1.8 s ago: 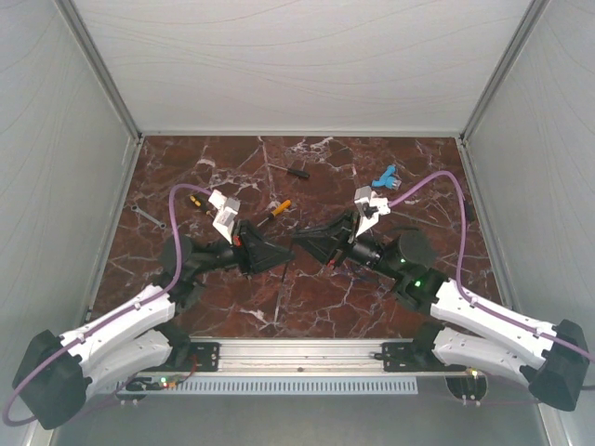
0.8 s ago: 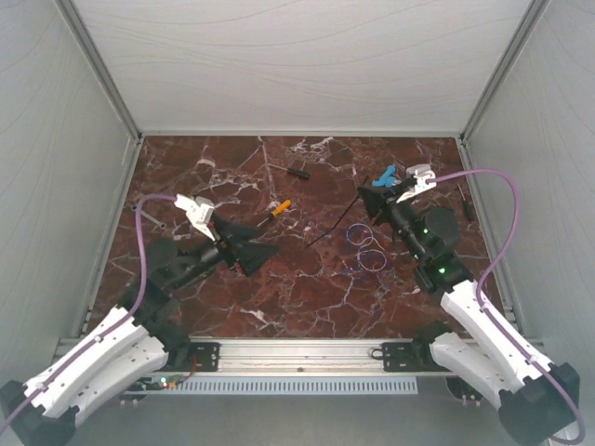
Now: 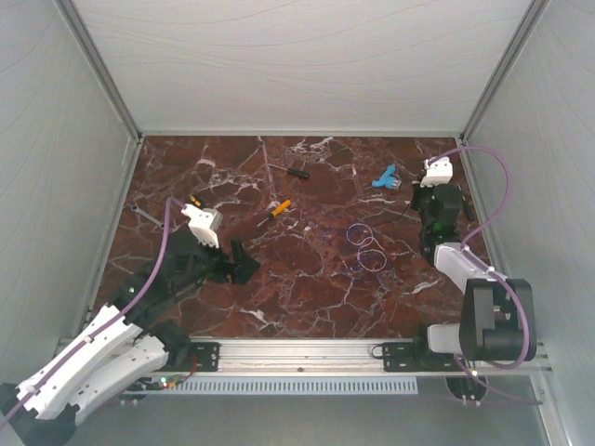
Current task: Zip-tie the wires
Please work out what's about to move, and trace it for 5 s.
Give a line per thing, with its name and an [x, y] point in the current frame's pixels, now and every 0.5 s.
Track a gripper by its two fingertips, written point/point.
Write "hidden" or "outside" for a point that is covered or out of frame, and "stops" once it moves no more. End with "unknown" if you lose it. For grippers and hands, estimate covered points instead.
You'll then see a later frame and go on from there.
black zip tie: [401, 214] [386, 213] [375, 213] [370, 217] [362, 230] [352, 243] [342, 255] [335, 260] [328, 262] [323, 264] [321, 263]
bundle of thin blue and white wires: [360, 247] [360, 247] [360, 247] [359, 248] [355, 250] [352, 253] [349, 256] [345, 258] [341, 260] [337, 263] [335, 264]
left gripper: [237, 242]/[259, 265] [235, 242]/[258, 265] [234, 242]/[258, 265] [235, 242]/[258, 265] [236, 242]/[259, 265] [242, 243]/[265, 269] [249, 244]/[270, 272] [266, 258]/[282, 284] [286, 275]/[295, 299] [291, 281]/[296, 297] [297, 283]/[301, 291]
right gripper: [413, 185]/[413, 189] [392, 190]/[393, 194] [375, 196]/[376, 200] [370, 199]/[371, 202] [362, 211]/[363, 215] [358, 223]/[359, 226] [354, 234]/[355, 238] [347, 239]/[348, 242] [339, 241]/[340, 244] [329, 242]/[330, 245] [325, 242]/[326, 246]

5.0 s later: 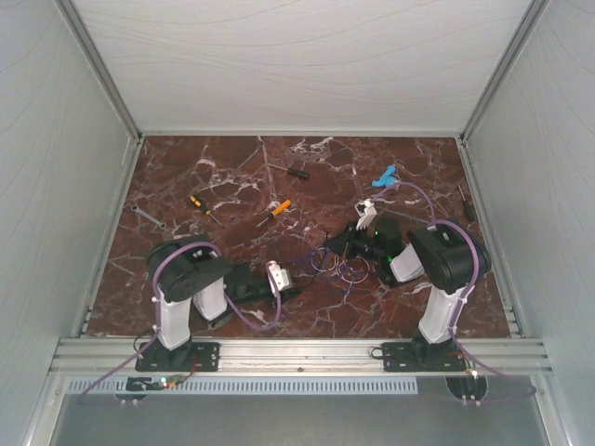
bundle of thin blue and white wires: [335, 264] [334, 264] [334, 264] [333, 264] [333, 265] [333, 265] [332, 265] [329, 268] [327, 270] [324, 272] [322, 277]
left gripper: [297, 283]/[301, 291] [304, 285]/[306, 290] [309, 284]/[310, 287] [311, 282]/[313, 289] [314, 282]/[318, 292] [316, 283]/[319, 293] [317, 287]/[318, 290] [310, 281]/[310, 285] stops
right gripper: [324, 242]/[325, 246] [322, 242]/[323, 246] [319, 242]/[320, 246] [318, 243]/[319, 247] [317, 243]/[318, 247] [316, 243]/[317, 247] [315, 243]/[316, 247] [313, 243]/[314, 247] [313, 246]/[313, 249] [312, 248]/[313, 252] [311, 254]/[311, 258]

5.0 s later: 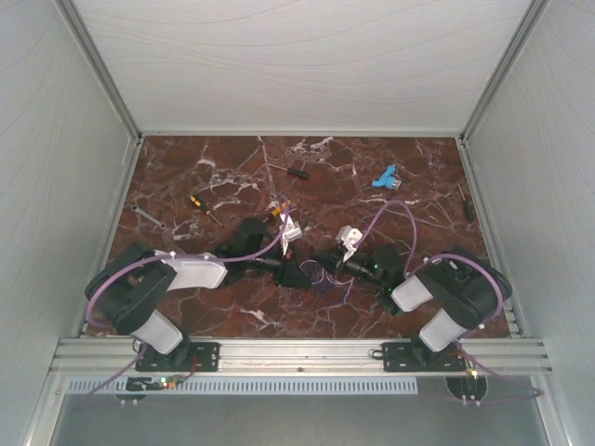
black zip tie: [314, 272] [313, 278] [312, 281] stops
right gripper: [311, 254]/[311, 257] [311, 263]/[311, 267] [311, 267]/[311, 270] stops

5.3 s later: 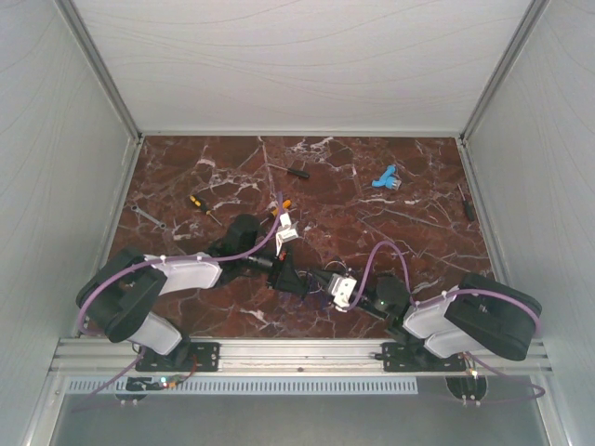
right gripper: [311, 269]/[310, 272] [310, 272]/[309, 276] [308, 270]/[307, 274] [307, 272]/[306, 276] [309, 274]/[308, 278] [311, 276]/[310, 280] [312, 277]/[310, 280] [310, 276]/[308, 280] [307, 278]/[305, 282] stops

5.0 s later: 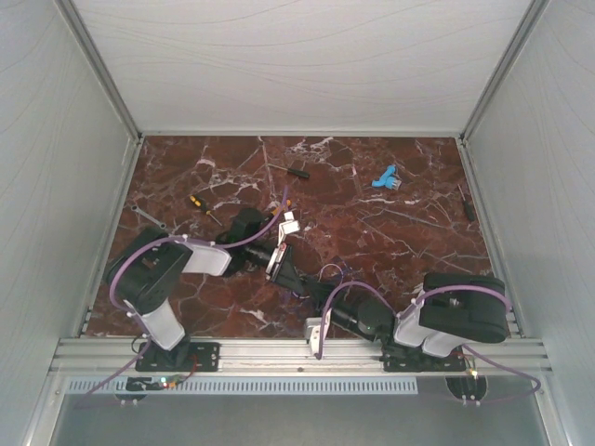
left gripper: [305, 292]/[302, 295] [306, 291]/[303, 294] [306, 291]/[304, 294] [306, 291]/[303, 293] [306, 290]/[303, 293] [306, 289]/[303, 291] [307, 286]/[305, 289] [308, 280]/[306, 283] [307, 274]/[305, 278] [303, 272]/[302, 276] [304, 269]/[304, 273]

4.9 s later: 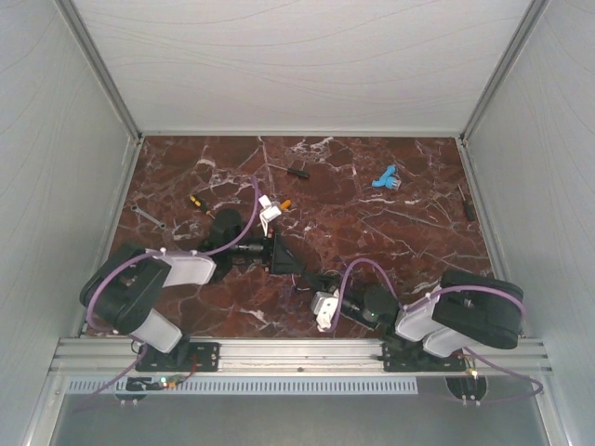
black zip tie: [303, 279] [303, 279] [305, 277] [309, 270] [310, 265] [309, 262] [310, 260] [311, 258] [312, 258] [313, 256] [311, 244]
left gripper: [304, 269]/[303, 273] [306, 269]/[305, 273] [311, 267]/[310, 270] [318, 253]/[317, 256] [320, 244]/[319, 248] [316, 237]/[316, 241] [317, 234]/[317, 238] [316, 230]/[316, 234] [316, 230]/[316, 233] [315, 230]/[314, 234] [309, 211]/[308, 215]
right gripper: [303, 270]/[301, 274] [304, 270]/[302, 274] [304, 272]/[302, 276] [305, 272]/[303, 276] [310, 268]/[306, 274] [324, 252]/[306, 273] [316, 250]/[304, 269] [313, 251]/[308, 273] [313, 261]/[312, 272] stops

